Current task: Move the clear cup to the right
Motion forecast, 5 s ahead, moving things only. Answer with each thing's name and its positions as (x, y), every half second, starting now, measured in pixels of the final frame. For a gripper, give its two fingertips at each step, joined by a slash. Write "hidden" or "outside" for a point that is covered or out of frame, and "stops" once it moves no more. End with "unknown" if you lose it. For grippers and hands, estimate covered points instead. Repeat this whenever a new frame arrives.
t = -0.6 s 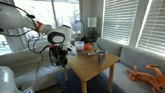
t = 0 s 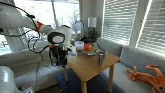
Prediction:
clear plastic cup: (79, 48) (79, 48) (79, 48) (79, 48) (79, 48) (79, 48) (79, 48) (79, 48) (79, 47) (79, 45) (79, 44)
gripper: (64, 67)/(61, 61) (65, 66)/(62, 60) (71, 56)/(68, 50) (77, 49)/(74, 44) (77, 48)/(75, 43) (78, 46)/(76, 41) (81, 43)/(80, 38) (82, 48)/(81, 43) (81, 50)/(81, 47) (81, 49)/(81, 49) (80, 46)/(80, 45)

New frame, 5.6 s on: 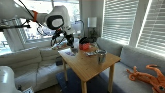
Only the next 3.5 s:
clear plastic cup: (75, 46) (76, 51) (81, 60) (85, 65) (87, 65) (89, 64) (89, 63) (88, 62)
gripper: (73, 48)/(73, 48) (74, 51)/(74, 51) (74, 65)/(74, 65) (81, 67)/(81, 66) (83, 65)/(83, 65) (84, 65)/(84, 65) (83, 63)/(83, 63) (84, 63)/(84, 63)

